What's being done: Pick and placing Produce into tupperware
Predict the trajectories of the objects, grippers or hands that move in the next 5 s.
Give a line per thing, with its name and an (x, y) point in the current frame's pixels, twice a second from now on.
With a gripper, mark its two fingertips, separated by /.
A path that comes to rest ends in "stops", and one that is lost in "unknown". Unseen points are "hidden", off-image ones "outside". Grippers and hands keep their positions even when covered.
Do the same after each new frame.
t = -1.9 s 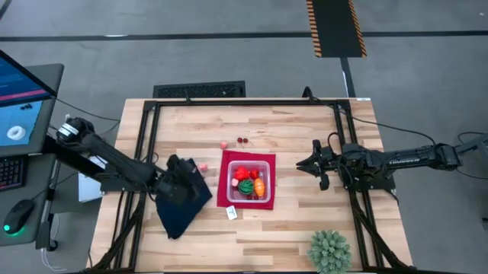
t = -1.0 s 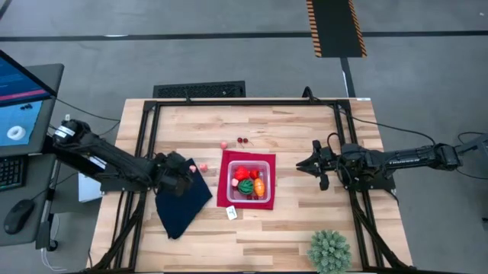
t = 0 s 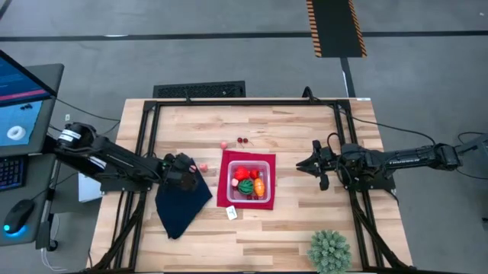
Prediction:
small pink toy fruit: (192, 168) (194, 167) (194, 167) (194, 167) (196, 167) (206, 168) (216, 175) (226, 182) (234, 189) (236, 193) (236, 194)
robot's left gripper: (189, 165)/(198, 173) (191, 165)/(198, 172) (192, 162)/(200, 170) (193, 163)/(199, 169) (194, 165)/(198, 168) (201, 163)/(204, 167) (218, 170)/(220, 176) (229, 182)/(229, 188) (238, 187)/(238, 193) (238, 188)/(238, 195) (233, 184)/(235, 193)

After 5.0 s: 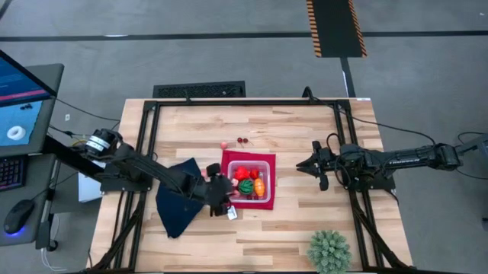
small pink toy fruit: (204, 174) (204, 174) (204, 174) (204, 174) (204, 174) (204, 174) (204, 174) (204, 174) (205, 174) (208, 174) (216, 172)
robot's left gripper: (233, 184)/(235, 193) (212, 181)/(218, 191) (200, 183)/(207, 194) (197, 169)/(202, 179) (197, 162)/(204, 170) (201, 165)/(208, 173) (203, 168)/(210, 176) (204, 169)/(210, 175) (207, 170)/(211, 175) (211, 171)/(214, 176) (218, 167)/(221, 172)

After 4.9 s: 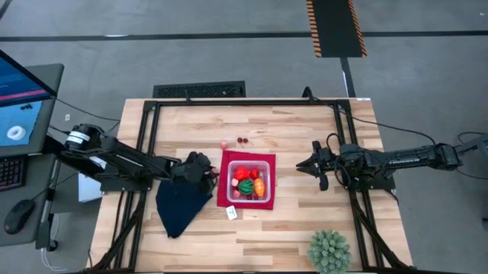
small pink toy fruit: (214, 171) (223, 174) (235, 184) (242, 184) hidden (235, 195) stops
robot's left gripper: (216, 168)/(219, 173) (226, 170)/(228, 176) (240, 182)/(240, 189) (246, 181)/(246, 188) (247, 178)/(247, 191) (223, 157)/(227, 169) (213, 142)/(220, 150) (213, 140)/(221, 145) (221, 143)/(228, 149) (220, 141)/(227, 147) (217, 143)/(224, 150)

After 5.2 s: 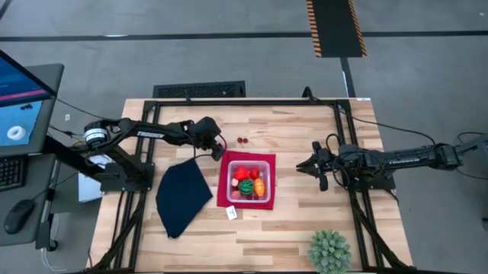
small pink toy fruit: (223, 145) hidden hidden hidden hidden hidden hidden (233, 173) (239, 179) stops
robot's left gripper: (217, 141)/(224, 149) (219, 139)/(226, 147) (222, 140)/(228, 148) (222, 141)/(228, 148) (223, 142)/(226, 147) (223, 142)/(225, 145) (224, 141)/(226, 144) (234, 164)/(235, 169) (240, 177)/(240, 181) (241, 173)/(242, 182) (241, 153)/(245, 161)

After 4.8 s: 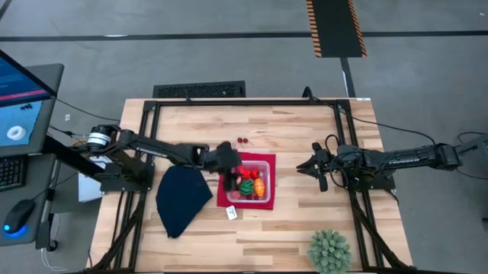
robot's left gripper: (242, 164)/(244, 174) (246, 143)/(251, 150) (247, 135)/(253, 139) (246, 131)/(253, 134) (231, 123)/(237, 132) (236, 133)/(240, 143) (228, 137)/(231, 147) (232, 131)/(234, 141) (232, 127)/(234, 135) (234, 127)/(236, 135) (237, 130)/(239, 138)

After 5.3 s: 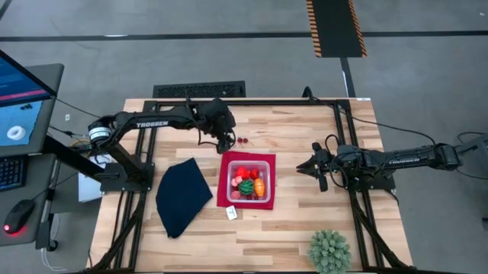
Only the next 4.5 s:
robot's left gripper: (233, 132)/(234, 140) (232, 130)/(233, 138) (236, 138)/(237, 145) (242, 142)/(242, 149) (243, 138)/(242, 147) (245, 133)/(245, 142) (247, 132)/(247, 141) (247, 134)/(248, 142) (245, 135)/(245, 144) (244, 138)/(242, 146)

